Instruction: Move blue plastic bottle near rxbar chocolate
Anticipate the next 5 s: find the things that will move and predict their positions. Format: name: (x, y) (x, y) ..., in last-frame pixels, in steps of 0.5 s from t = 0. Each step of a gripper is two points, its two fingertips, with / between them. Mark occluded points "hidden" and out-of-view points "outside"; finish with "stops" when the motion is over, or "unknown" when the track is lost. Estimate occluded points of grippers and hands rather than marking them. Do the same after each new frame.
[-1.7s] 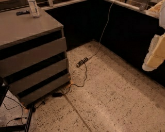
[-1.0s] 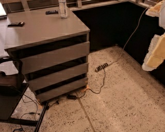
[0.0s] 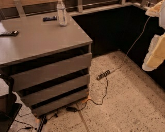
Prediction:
clear plastic bottle with blue label: (62, 13) (69, 14) (79, 17) (91, 20) (107, 24) (120, 30) (122, 34) (123, 36) stops
robot gripper: (146, 68)/(146, 13) (146, 68)/(146, 13) (145, 68)/(146, 13) (145, 68)/(146, 13) (146, 68)/(146, 13) (146, 68)/(147, 13) (146, 68)/(146, 13) (146, 67)/(147, 12) (147, 60)/(152, 10) (145, 53)/(154, 10) (139, 48)/(149, 13)

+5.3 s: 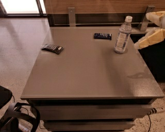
clear plastic bottle with blue label: (123, 36) (123, 36) (123, 36) (123, 36) (123, 36) (123, 36) (123, 36) (120, 36) (118, 36) (117, 36) (117, 35)
robot gripper: (136, 46)/(147, 16) (134, 46)/(145, 19) (132, 45)/(143, 22) (127, 46)/(139, 24) (123, 47)/(135, 26) (120, 47)/(132, 28) (117, 45)/(130, 29) (116, 40)/(123, 32) (115, 40)/(122, 32) (114, 39)/(121, 32) (114, 39)/(120, 31)

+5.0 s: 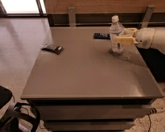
clear plastic bottle with blue label: (117, 35) (110, 33) (95, 35) (77, 44) (64, 48) (57, 48) (53, 47) (53, 47) (55, 47) (57, 46) (57, 46)
robot gripper: (114, 39)/(120, 31) (107, 36)/(114, 28) (91, 39)/(100, 31) (72, 48)/(81, 39) (59, 52)/(68, 43) (52, 52)/(61, 42) (47, 51)/(56, 41) (47, 50)/(56, 41) (50, 50)/(59, 42) (52, 51)/(61, 42) (52, 51)/(61, 42)

